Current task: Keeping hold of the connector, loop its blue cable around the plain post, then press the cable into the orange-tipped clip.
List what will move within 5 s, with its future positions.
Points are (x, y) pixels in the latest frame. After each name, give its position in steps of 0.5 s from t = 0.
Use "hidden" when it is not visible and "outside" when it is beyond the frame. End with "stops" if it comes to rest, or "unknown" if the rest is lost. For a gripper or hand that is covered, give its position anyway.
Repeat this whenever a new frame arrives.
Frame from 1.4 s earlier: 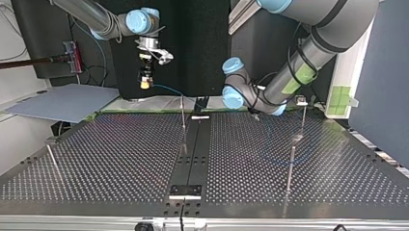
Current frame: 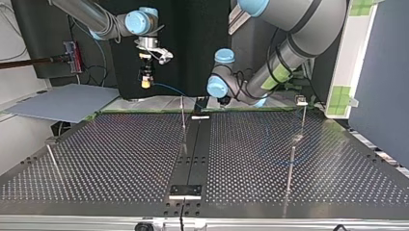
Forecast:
robot's left gripper: (225, 106) (213, 103) (210, 104) (209, 103) (199, 100) (202, 104) (204, 105) (198, 105) (201, 104) stops
robot's right gripper: (148, 83) (150, 85) (144, 87) (141, 89) (146, 88) (149, 88) (150, 88) (151, 88) (152, 87) (156, 86) (155, 86)

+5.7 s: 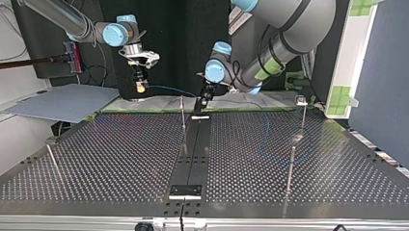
blue cable with connector: (253, 109) (252, 106) (249, 106) (246, 105) (246, 106) (245, 106) (245, 109) (241, 114) (235, 121) (232, 125) (231, 126)
robot's left gripper: (205, 103) (204, 97) (202, 99) (201, 100) (201, 99) (200, 100) (200, 106) (200, 112) (201, 121) (204, 124) (205, 124)
robot's right gripper: (143, 87) (141, 86) (133, 90) (129, 94) (134, 90) (133, 92) (131, 95) (127, 102) (123, 112) (121, 115) (120, 119)

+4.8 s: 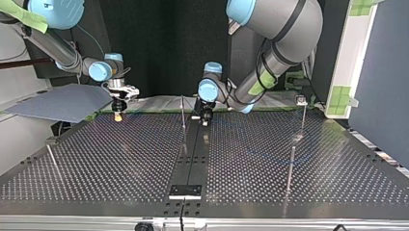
blue cable with connector: (232, 126) (231, 126) (237, 120) (244, 114) (249, 112) (248, 116) (251, 115) stops
robot's left gripper: (205, 124) (206, 123) (210, 115) (212, 113) (208, 100) (208, 78) (215, 68) (209, 72) (194, 75) (189, 76) (195, 79)
robot's right gripper: (121, 117) (120, 119) (121, 118) (129, 110) (137, 103) (140, 100) (144, 98) (146, 98) (145, 98) (149, 97) (149, 96)

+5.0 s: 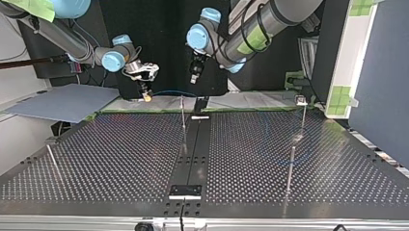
robot's left gripper: (195, 79) (190, 84) (189, 91) (188, 92) (187, 93) (188, 94) (193, 92) (196, 88) (197, 86) (197, 90) (198, 94)
robot's right gripper: (149, 96) (148, 96) (148, 96) (148, 96) (148, 96) (148, 96) (148, 95) (146, 94) (148, 90) (149, 90) (149, 84)

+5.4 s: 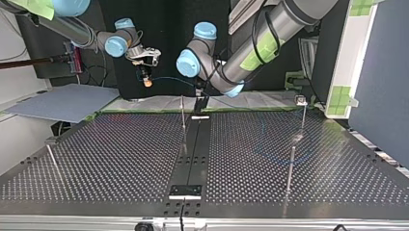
robot's left gripper: (200, 91) (198, 90) (195, 96) (200, 97) (201, 95) (200, 102) (204, 99) (203, 92) (199, 90) (195, 87) (194, 84)

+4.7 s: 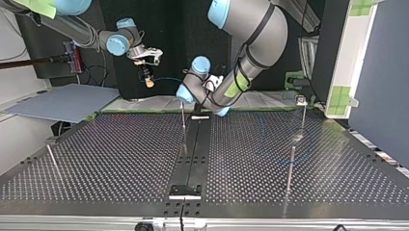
robot's left gripper: (194, 88) (194, 84) (194, 84) (197, 82) (200, 91) (202, 89) (193, 87) (190, 89) (192, 93) (194, 98) (193, 102)
robot's right gripper: (151, 82) (151, 82) (151, 82) (151, 82) (149, 83) (146, 85) (145, 87) (144, 89) (143, 91) (143, 94) (142, 95)

